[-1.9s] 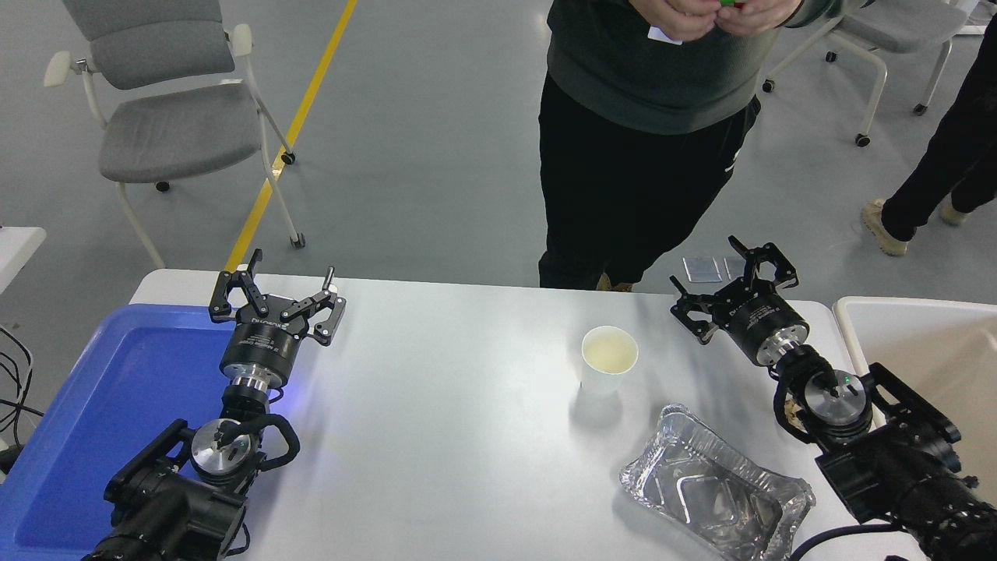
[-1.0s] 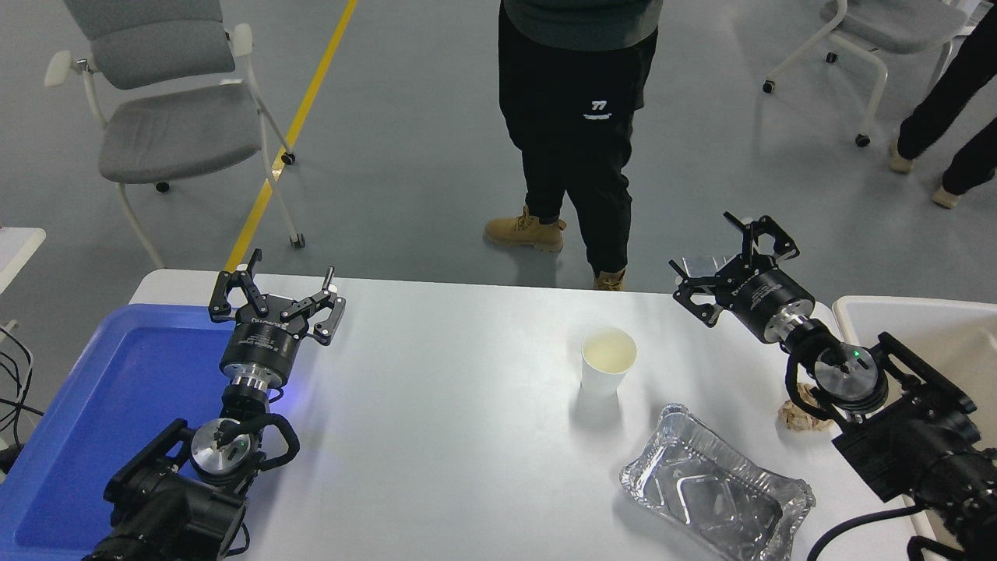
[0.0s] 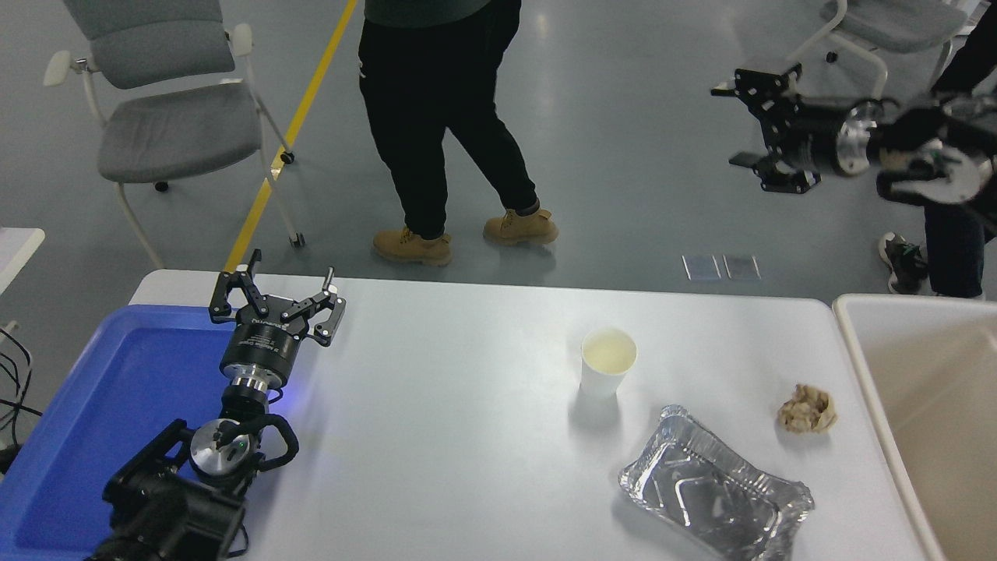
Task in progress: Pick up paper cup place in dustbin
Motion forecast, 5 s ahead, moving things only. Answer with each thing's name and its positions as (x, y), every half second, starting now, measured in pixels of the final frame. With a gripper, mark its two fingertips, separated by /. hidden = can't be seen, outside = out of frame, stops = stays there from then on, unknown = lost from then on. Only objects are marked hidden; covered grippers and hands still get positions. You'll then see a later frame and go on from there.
white paper cup: (608, 362) (608, 362) (608, 362) (608, 362) (608, 362) (608, 362) (608, 362) (608, 362) (609, 361) (617, 358) (620, 326)
robot's right gripper: (717, 86)/(736, 151) (722, 152)/(790, 180) (690, 273)/(773, 262) (647, 313)/(731, 304) (598, 289)/(674, 276) (597, 302)/(662, 286) (610, 331)/(671, 320) (612, 343)/(671, 336) (629, 347)/(656, 345) (645, 348)/(645, 348) (625, 337)/(625, 337)

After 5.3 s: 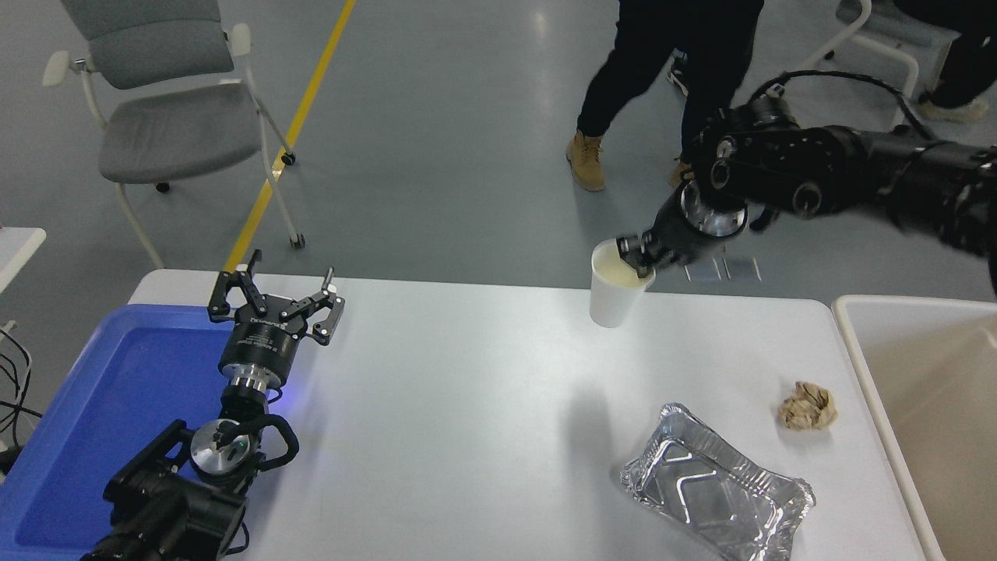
white paper cup: (618, 282) (671, 165) (840, 85) hidden hidden hidden (992, 402) (985, 439) hidden hidden hidden
robot's right gripper: (638, 282)/(638, 282) (692, 161)/(692, 161) (869, 62)/(869, 62) outside outside outside outside outside/(992, 496) outside outside outside

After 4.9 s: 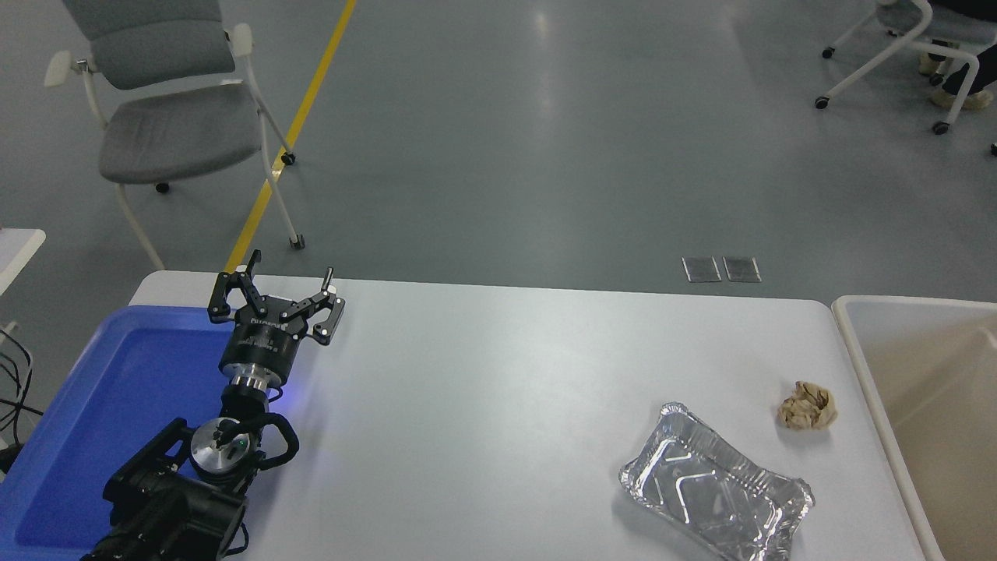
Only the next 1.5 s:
robot's right gripper: outside (914, 145)/(952, 206) (794, 165)/(870, 187) (717, 300)/(798, 297)

